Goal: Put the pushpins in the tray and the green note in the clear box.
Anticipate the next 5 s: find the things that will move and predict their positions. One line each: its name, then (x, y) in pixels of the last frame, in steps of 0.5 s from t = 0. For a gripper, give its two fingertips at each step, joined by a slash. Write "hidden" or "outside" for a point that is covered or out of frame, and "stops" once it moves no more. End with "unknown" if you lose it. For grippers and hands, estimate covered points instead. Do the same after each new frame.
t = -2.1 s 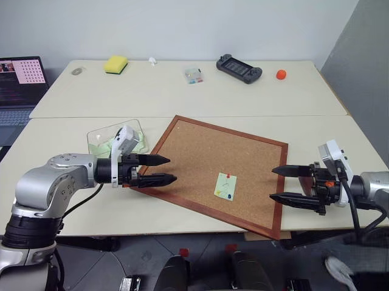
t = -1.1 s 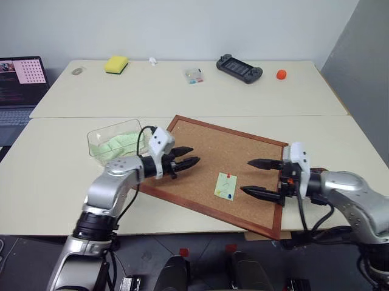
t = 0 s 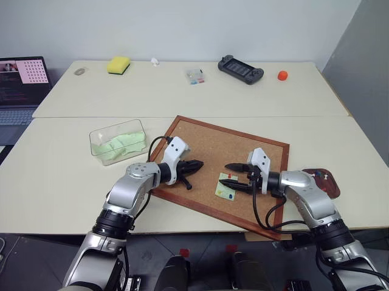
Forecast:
red pushpin: (229, 176) (229, 170) (230, 162) hidden hidden hidden (314, 179) stops
right gripper: (224, 166)/(218, 181) (226, 164)/(223, 171) (228, 159)/(227, 162) (261, 162)/(261, 164) (310, 173)/(309, 175) (314, 174)/(310, 177) (317, 172)/(305, 180) (270, 175)/(262, 195) (231, 178)/(228, 205) (229, 186)/(226, 204) (226, 191)/(226, 193)

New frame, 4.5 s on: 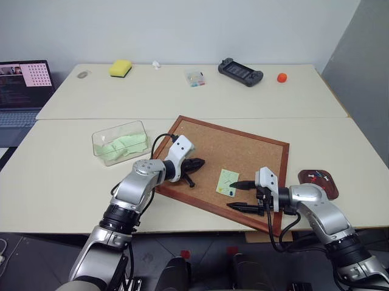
blue pushpin: (230, 196) hidden hidden hidden hidden hidden hidden (320, 181) (320, 181) (320, 181) hidden
right gripper: (229, 186)/(226, 204) (226, 191)/(226, 193) (227, 176)/(227, 178) (265, 170)/(264, 171) (317, 175)/(316, 177) (318, 175)/(313, 179) (268, 176)/(262, 195) (227, 180)/(222, 208) (215, 181)/(210, 199) (217, 183)/(215, 188) (239, 172)/(238, 176)

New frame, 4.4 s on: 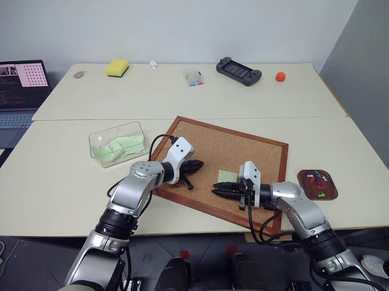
left gripper: (203, 162)/(204, 164) (203, 162)/(204, 164) (204, 162)/(204, 164) (205, 162)/(205, 164) (206, 162)/(207, 164) (206, 162)/(207, 164) (209, 162)/(209, 166) (215, 164)/(215, 175) (221, 166)/(222, 184) (229, 170)/(230, 188) (228, 174)/(230, 185)
right gripper: (213, 186)/(211, 191) (235, 174)/(233, 178) (257, 163)/(256, 165) (293, 159)/(292, 161) (318, 173)/(316, 175) (314, 170)/(306, 177) (285, 160)/(268, 182) (271, 169)/(256, 193) (257, 177)/(245, 204) (260, 179)/(247, 205) (261, 177)/(246, 201)

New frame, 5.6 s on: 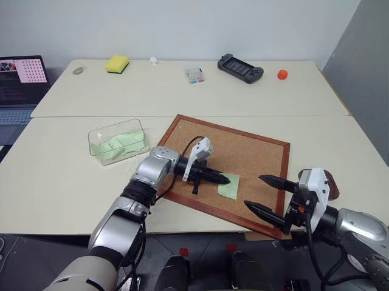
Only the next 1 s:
green note: (229, 186) (210, 154) (125, 124)
left gripper: (230, 181)/(230, 182) (209, 149)/(210, 151) (122, 123)/(123, 125)
right gripper: (258, 176)/(244, 201) (249, 170)/(236, 196) (216, 150)/(207, 179)

